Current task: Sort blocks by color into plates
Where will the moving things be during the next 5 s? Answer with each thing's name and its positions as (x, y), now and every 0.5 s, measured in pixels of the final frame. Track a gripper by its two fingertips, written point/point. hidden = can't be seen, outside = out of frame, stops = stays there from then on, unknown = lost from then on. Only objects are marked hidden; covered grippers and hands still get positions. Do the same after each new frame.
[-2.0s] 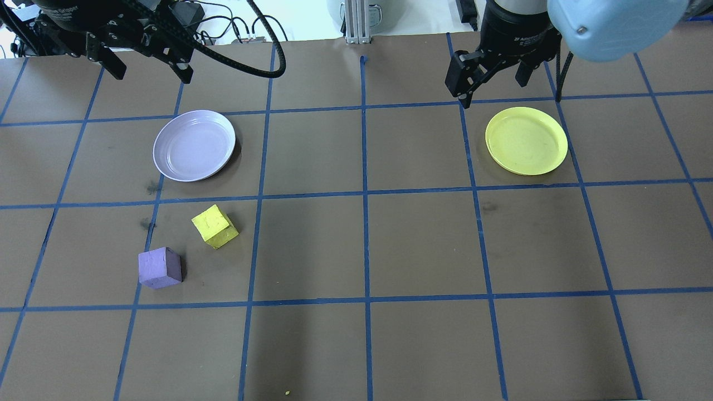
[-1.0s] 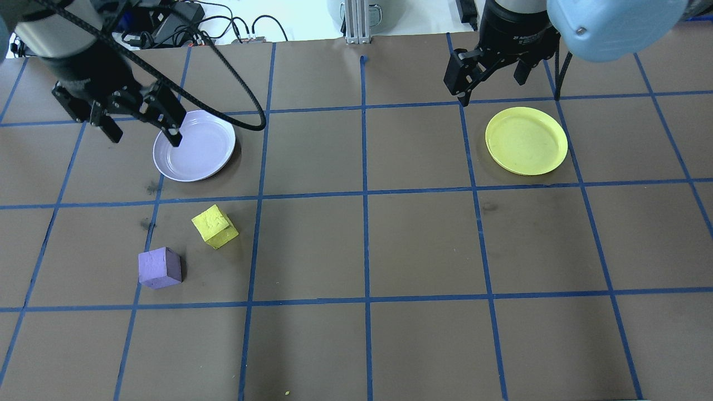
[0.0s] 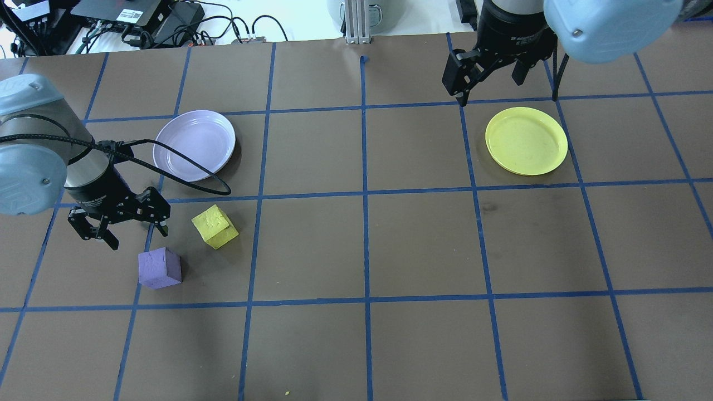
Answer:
purple block: (159, 267) (159, 267) (159, 267) (159, 267) (159, 267) (154, 267) (130, 235) (134, 157) (176, 127) (187, 129) (189, 124)
left gripper: (115, 247)/(165, 234) (124, 255)/(173, 242) (131, 262)/(178, 250) (133, 271)/(179, 260) (135, 275)/(174, 265) (132, 268)/(167, 268) (107, 232)/(142, 237) (110, 151)/(144, 158) (155, 120)/(186, 126) (168, 122)/(197, 129) (170, 119)/(200, 124)

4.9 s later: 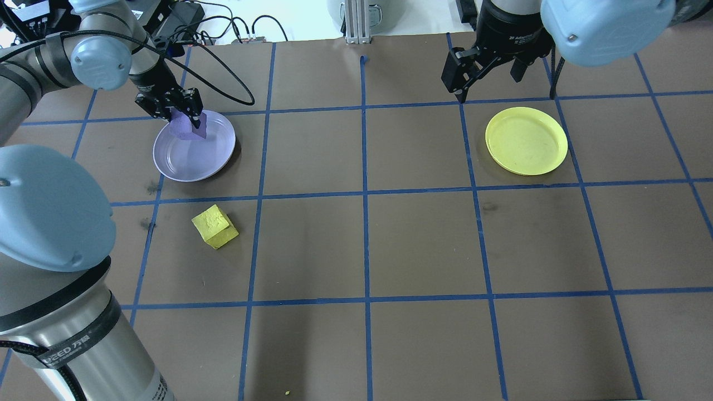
yellow block: (215, 226) (215, 226) (215, 226) (215, 226) (215, 226) (215, 226) (216, 228) (216, 231) (215, 239) (215, 243) (214, 245)
left gripper: (169, 118)/(198, 125) (170, 120)/(205, 121) (176, 132)/(215, 128) (168, 171)/(207, 160) (166, 199)/(206, 179) (182, 209)/(221, 184) (191, 218)/(229, 195) (192, 225)/(230, 205) (187, 241)/(227, 221) (187, 248)/(227, 228) (193, 242)/(224, 233)

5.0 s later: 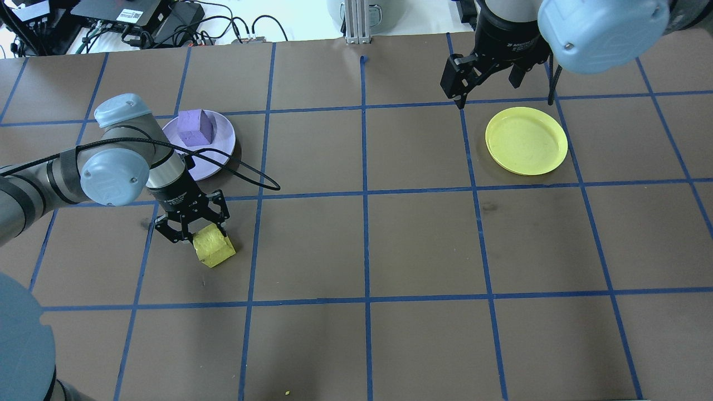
yellow block: (214, 245) (249, 238) (327, 224) (383, 221) (425, 210) (429, 214) (432, 214) stops
left gripper: (193, 242)/(224, 233) (228, 233)/(260, 228) (307, 215)/(339, 216) (365, 212)/(397, 215) (408, 202)/(440, 200) (412, 207)/(444, 204) (414, 209)/(451, 202) (411, 200)/(459, 191) (394, 189)/(444, 187) (343, 182)/(392, 185) (263, 163)/(314, 168)
right gripper: (461, 108)/(516, 87) (461, 108)/(516, 87) (461, 108)/(516, 87) (462, 108)/(517, 87) (462, 108)/(517, 87) (464, 108)/(518, 86) (465, 108)/(519, 86) (465, 108)/(519, 86) (467, 107)/(522, 86) (469, 114)/(524, 94) (457, 142)/(508, 124)

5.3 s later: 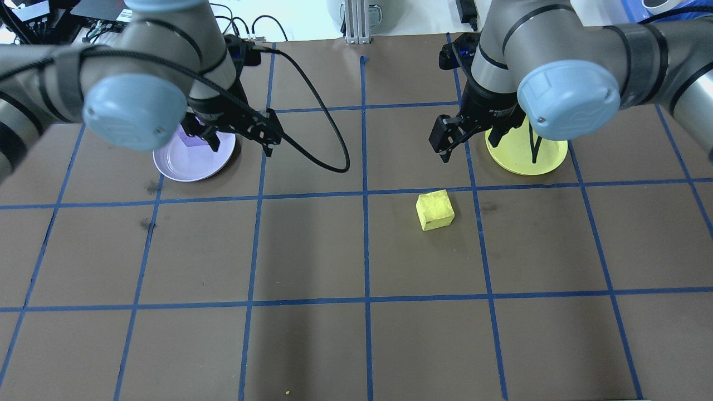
yellow block: (435, 209) (435, 209) (435, 209) (435, 209) (436, 209) (453, 178) (509, 125) (522, 122) stops
left gripper: (215, 149)/(269, 155) (149, 95)/(218, 98) (109, 74)/(184, 72) (76, 70)/(156, 65) (74, 72)/(154, 66) stops
right gripper: (444, 162)/(494, 146) (430, 194)/(475, 183) (424, 210)/(466, 200) (420, 217)/(459, 207) (424, 216)/(456, 203) (438, 185)/(470, 169) (492, 133)/(526, 112) (508, 130)/(539, 110) (511, 132)/(541, 113) (516, 126)/(554, 106) (529, 122)/(582, 106)

